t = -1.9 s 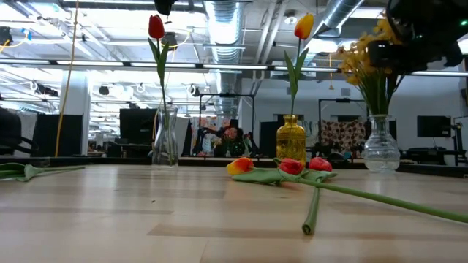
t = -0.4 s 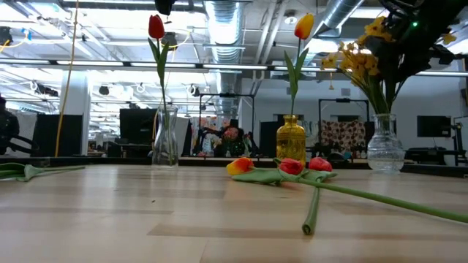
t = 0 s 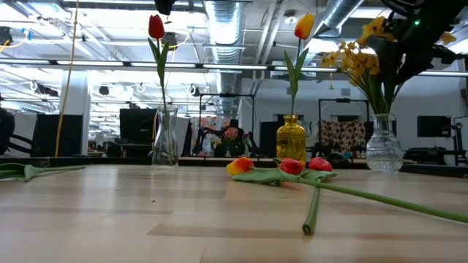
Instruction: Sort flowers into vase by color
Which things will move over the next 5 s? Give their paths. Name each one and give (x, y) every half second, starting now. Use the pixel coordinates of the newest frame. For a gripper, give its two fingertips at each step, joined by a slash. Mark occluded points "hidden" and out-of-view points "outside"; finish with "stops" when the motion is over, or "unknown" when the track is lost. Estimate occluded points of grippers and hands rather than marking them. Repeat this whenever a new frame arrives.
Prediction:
robot's right gripper: (377, 84)/(392, 85) (383, 90)/(398, 92) (383, 91)/(398, 93) (391, 96)/(405, 98) (416, 102)/(428, 105) (397, 77)/(409, 81) (393, 57)/(405, 65) (393, 25)/(402, 38) (377, 6)/(382, 23) (361, 19)/(367, 36) (321, 36)/(329, 52)

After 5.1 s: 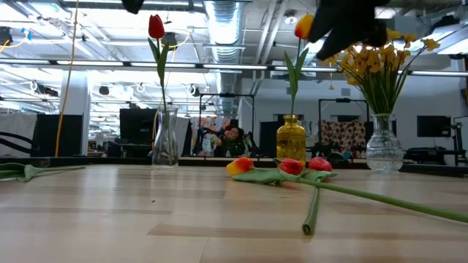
yellow-orange tulip with red base: (325, 186) (325, 186) (325, 186) (325, 185) (322, 181) (319, 177) (324, 124) (332, 53) (330, 42) (321, 31) (308, 19)
robot's left gripper: outside (158, 7)/outside (158, 8)/outside (158, 8)/outside (158, 8)/outside (158, 8)/outside (158, 8)/outside outside outside stops
robot's right gripper: (310, 43)/(319, 60) (263, 99)/(278, 111) (254, 156)/(269, 158) (253, 158)/(268, 160) (256, 170)/(269, 170) (261, 176)/(264, 176) (256, 128)/(258, 129) (277, 16)/(278, 17) outside (261, 22)/(263, 22) outside

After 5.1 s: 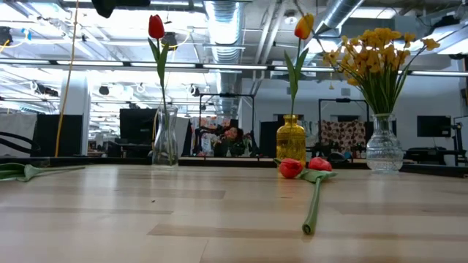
yellow-orange tulip with red base: (305, 16) (334, 23) (315, 26) (306, 31) (300, 40) (293, 49) (288, 57) (287, 63) (287, 68) (287, 75) (287, 86)
robot's right gripper: outside outside outside outside outside (280, 0)/(280, 0) (279, 11)/(279, 11) (280, 17)/(281, 17) (277, 37)/(278, 37) (276, 42)/(277, 42) (275, 44)/(279, 44)

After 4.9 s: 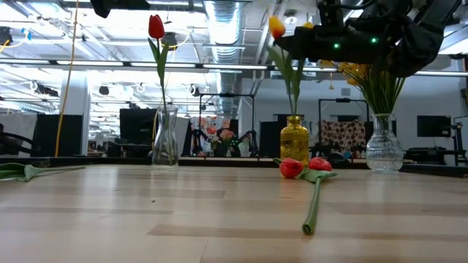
robot's left gripper: (150, 7)/outside (150, 7)/outside (150, 7)/outside (150, 6)/outside (150, 6)/outside (148, 3)/outside (90, 59)/(86, 42) (59, 86)/(33, 73) (48, 136)/(6, 132) (44, 169)/(2, 170) (35, 176)/(14, 177)
robot's right gripper: (275, 43)/(278, 43) (274, 53)/(280, 54) (276, 59)/(285, 60) (279, 59)/(289, 59) (281, 51)/(290, 51) (289, 50)/(297, 52) (292, 56)/(299, 59) (291, 56)/(299, 61) stops

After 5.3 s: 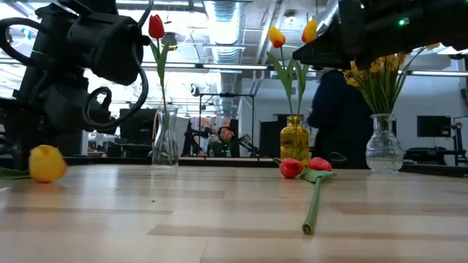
yellow tulip: (20, 170) (127, 120) (244, 72) (292, 37) (297, 37) (296, 46) (295, 54) (293, 56) (291, 57) (289, 58) (287, 63)
robot's left gripper: (23, 177)/(20, 177) (114, 135)/(114, 135) (266, 42)/(266, 42) outside outside (289, 2)/(289, 2) (295, 23)/(295, 23) (294, 18)/(294, 18) (291, 17)/(291, 17) (288, 26)/(288, 26) (285, 31)/(285, 31)
robot's right gripper: (293, 57)/(300, 61) (307, 22)/(311, 29) outside outside outside outside outside stops

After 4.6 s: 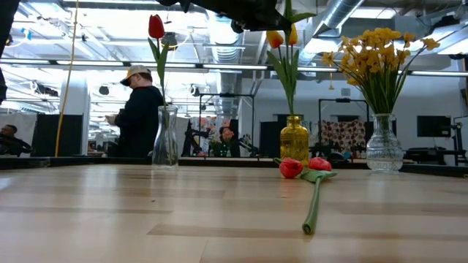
yellow tulip: (289, 58) (287, 65) (286, 77) (286, 84) stops
robot's left gripper: (288, 27)/(288, 27) (283, 33)/(284, 32) (279, 39)/(286, 35) (275, 34)/(284, 29) (274, 31)/(282, 26) (266, 26)/(274, 22) (257, 23)/(261, 19) (243, 22)/(241, 15) (224, 32)/(219, 27) stops
robot's right gripper: outside outside outside outside outside outside outside outside (335, 5)/(337, 24) (319, 47)/(328, 66) (315, 129)/(331, 140)

